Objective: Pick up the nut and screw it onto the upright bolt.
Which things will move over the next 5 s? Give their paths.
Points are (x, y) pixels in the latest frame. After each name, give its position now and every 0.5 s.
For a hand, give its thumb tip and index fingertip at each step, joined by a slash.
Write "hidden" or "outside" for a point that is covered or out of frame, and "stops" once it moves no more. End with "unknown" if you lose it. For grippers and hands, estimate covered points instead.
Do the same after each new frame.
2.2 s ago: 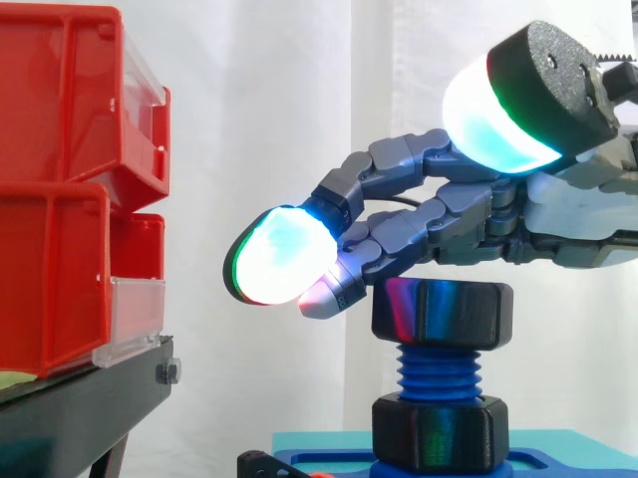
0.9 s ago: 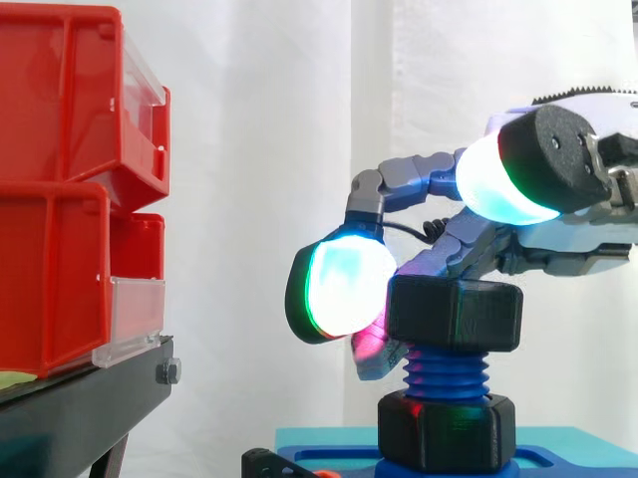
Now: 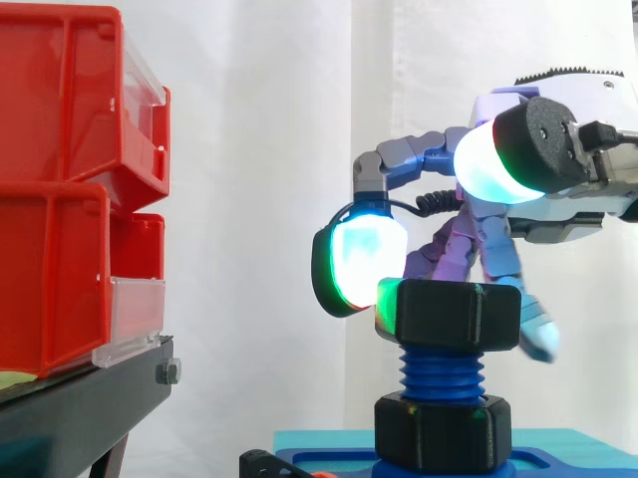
black hex nut: (448, 315) (443, 313) (442, 316) (442, 319) (442, 319) (446, 318) (448, 315) (451, 317) (440, 323) stops
robot hand with glowing fingertips: (461, 170)/(367, 300) (473, 196)/(383, 318) (468, 98)/(367, 221) (464, 0)/(351, 124) (447, 53)/(299, 195) (457, 143)/(311, 306) (471, 194)/(338, 347) (469, 210)/(360, 347) (475, 237)/(446, 355) (484, 238)/(473, 346) (483, 225)/(431, 342)

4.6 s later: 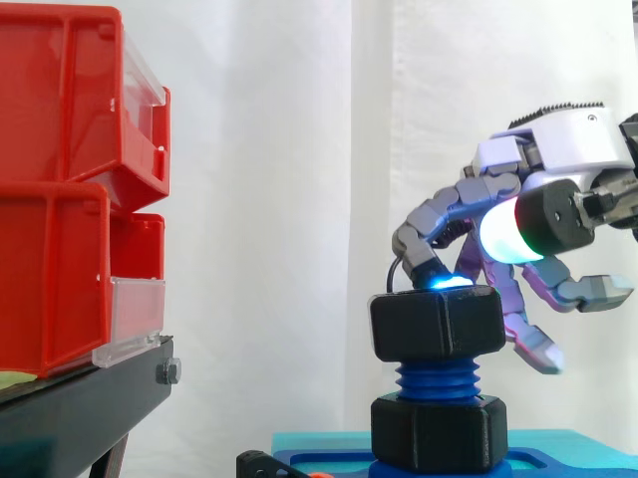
robot hand with glowing fingertips: (485, 237)/(475, 344) (482, 222)/(420, 342) (478, 207)/(366, 340) (475, 197)/(326, 339) (475, 204)/(343, 344) (470, 210)/(364, 343) (497, 237)/(452, 351) (505, 181)/(461, 292) (483, 106)/(366, 231) (480, 185)/(319, 317) (483, 185)/(325, 329)

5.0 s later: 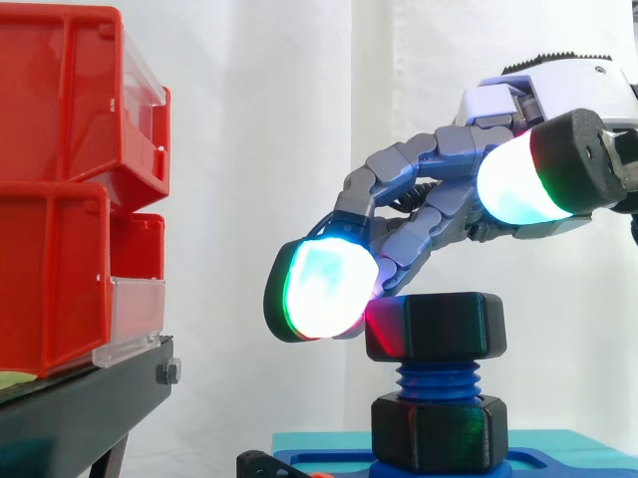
robot hand with glowing fingertips: (483, 185)/(325, 329) (488, 212)/(369, 345) (492, 240)/(413, 362) (503, 259)/(470, 366) (483, 161)/(384, 278) (480, 141)/(354, 269) (484, 149)/(347, 284) (487, 160)/(353, 296) (489, 178)/(377, 303) (484, 176)/(366, 297) (475, 159)/(332, 283)

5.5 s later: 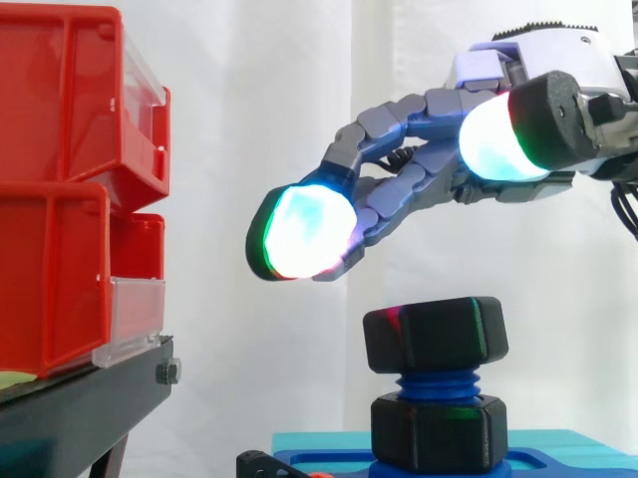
robot hand with glowing fingertips: (466, 143)/(297, 269) (473, 166)/(309, 301) (481, 189)/(320, 332) (483, 206)/(333, 349) (483, 211)/(359, 348) (485, 219)/(396, 358) (495, 198)/(442, 334) (485, 160)/(400, 294) (478, 174)/(335, 301) (478, 195)/(328, 322) (477, 198)/(357, 332)

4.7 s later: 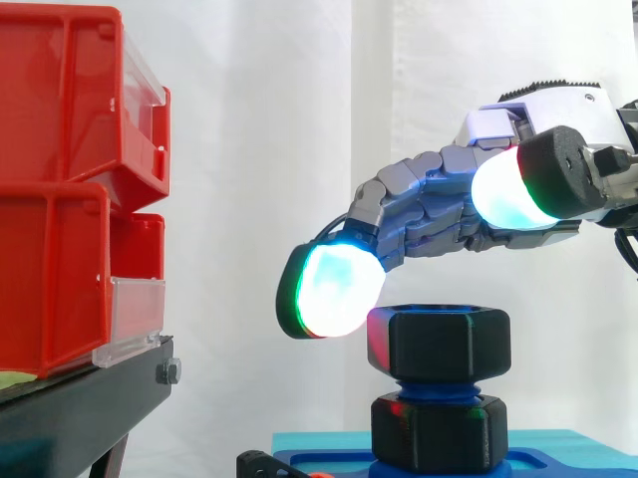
robot hand with glowing fingertips: (477, 195)/(334, 328) (477, 199)/(373, 335) (495, 235)/(453, 354) (478, 171)/(396, 285) (471, 150)/(333, 259) (479, 167)/(310, 276) (490, 170)/(317, 293) (489, 200)/(330, 332) (485, 206)/(347, 337) (480, 236)/(394, 348) (490, 262)/(477, 365)

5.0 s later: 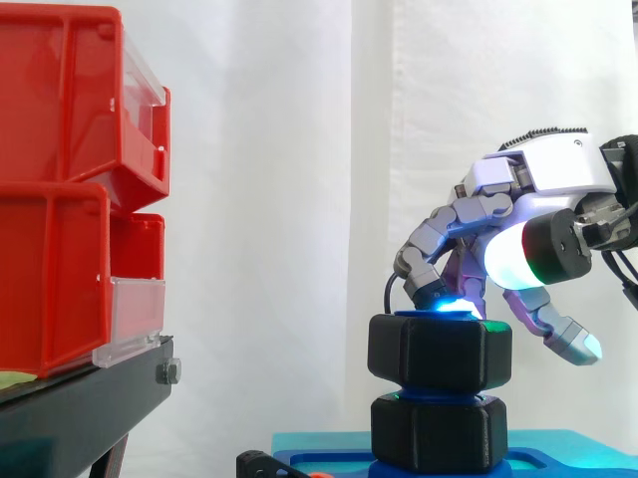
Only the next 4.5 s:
robot hand with glowing fingertips: (490, 262)/(477, 365) (489, 228)/(395, 335) (488, 198)/(326, 311) (490, 195)/(330, 322) (492, 201)/(350, 332) (492, 212)/(366, 335) (494, 231)/(412, 352) (493, 237)/(444, 353) (485, 205)/(397, 319) (477, 186)/(356, 300)

